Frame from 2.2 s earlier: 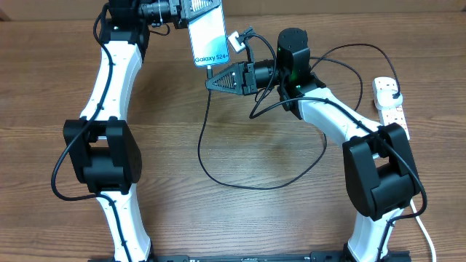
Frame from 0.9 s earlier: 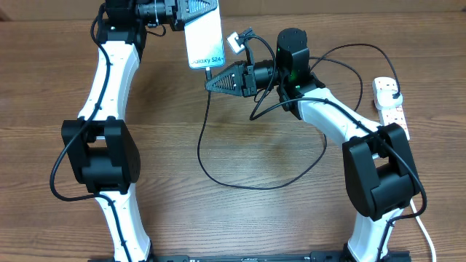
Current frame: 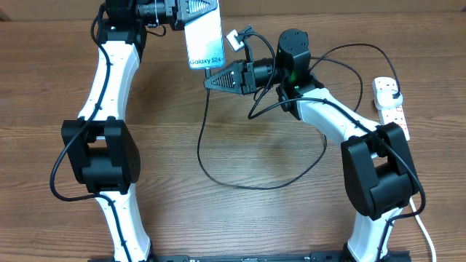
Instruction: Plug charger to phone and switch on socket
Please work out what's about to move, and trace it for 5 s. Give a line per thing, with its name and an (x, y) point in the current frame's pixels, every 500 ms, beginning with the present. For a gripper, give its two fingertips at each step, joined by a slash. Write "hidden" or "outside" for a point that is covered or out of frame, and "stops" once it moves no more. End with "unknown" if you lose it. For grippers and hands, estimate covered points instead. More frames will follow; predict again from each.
Galaxy smartphone: (203, 31) (196, 32) (180, 31) (198, 45) (221, 72) (238, 92) (251, 104) stops
black charging cable: (293, 117) (291, 118) (286, 117) (290, 121) (297, 129) (302, 134) (307, 137) stops
robot's left gripper: (216, 6)/(216, 6) (214, 9)/(214, 9) (183, 3)/(183, 3) (212, 16)/(212, 15) (235, 54)/(235, 54) (245, 79)/(245, 79) (259, 90)/(259, 90) (257, 89)/(257, 89) (256, 89)/(257, 89) (256, 90)/(256, 90) (253, 91)/(258, 88)
robot's right gripper: (206, 82)/(206, 81) (211, 82)/(210, 77) (251, 67)/(257, 81) (287, 77)/(302, 94) (295, 69)/(315, 83) (295, 70)/(316, 84) (297, 73)/(318, 86) stops

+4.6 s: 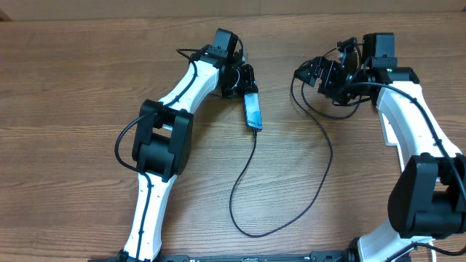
robot's left gripper: (256, 89)/(256, 89) (252, 91)/(258, 88) (251, 92)/(259, 88) (251, 92)/(260, 88) (246, 92)/(271, 80) (235, 95)/(262, 84) (207, 98)/(238, 93) (202, 64)/(240, 63) stops
robot's right gripper: (297, 75)/(318, 88) (297, 75)/(319, 88) (297, 75)/(319, 88) (297, 75)/(319, 88) (296, 76)/(318, 88) (296, 76)/(318, 89) (296, 76)/(318, 89) (296, 76)/(319, 89) (297, 74)/(319, 87) (297, 82)/(320, 95) (322, 75)/(349, 90)

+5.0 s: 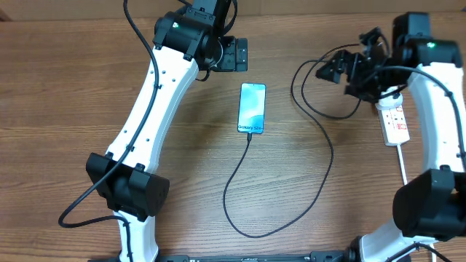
robot's right gripper: (322, 75)/(349, 90) (408, 70)/(434, 93) (423, 75)/(449, 98) (400, 95)/(422, 117) (382, 92)/(404, 110) (379, 86)/(404, 100) (380, 86)/(405, 100) (376, 91)/(401, 106) (374, 91)/(398, 104) stops

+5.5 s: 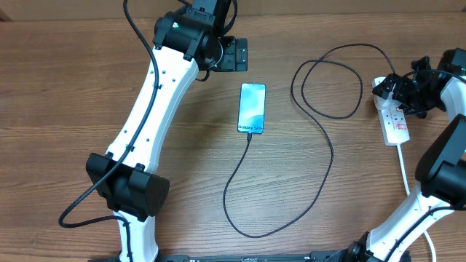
robot's left gripper: (201, 63)/(240, 61) (201, 63)/(240, 61) (201, 63)/(240, 61) (201, 63)/(240, 61) (201, 63)/(240, 61) (201, 63)/(240, 61) (201, 63)/(240, 61) (201, 63)/(240, 61) (200, 65)/(238, 64) (196, 63)/(235, 62) (191, 77)/(229, 77)
robot's right gripper: (375, 91)/(400, 105) (374, 93)/(400, 107) (373, 94)/(398, 108) (371, 96)/(396, 108) (368, 99)/(393, 112) (385, 89)/(416, 104) (400, 73)/(437, 87) stops

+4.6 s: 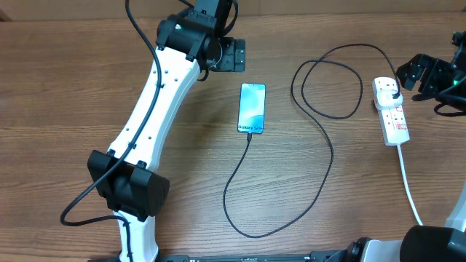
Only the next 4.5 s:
robot's left gripper: (198, 61)/(236, 60) (184, 83)/(222, 83) (158, 109)/(196, 108) (113, 132)/(154, 128) (106, 143)/(147, 138) (108, 158)/(146, 149) (111, 157)/(151, 153) stops

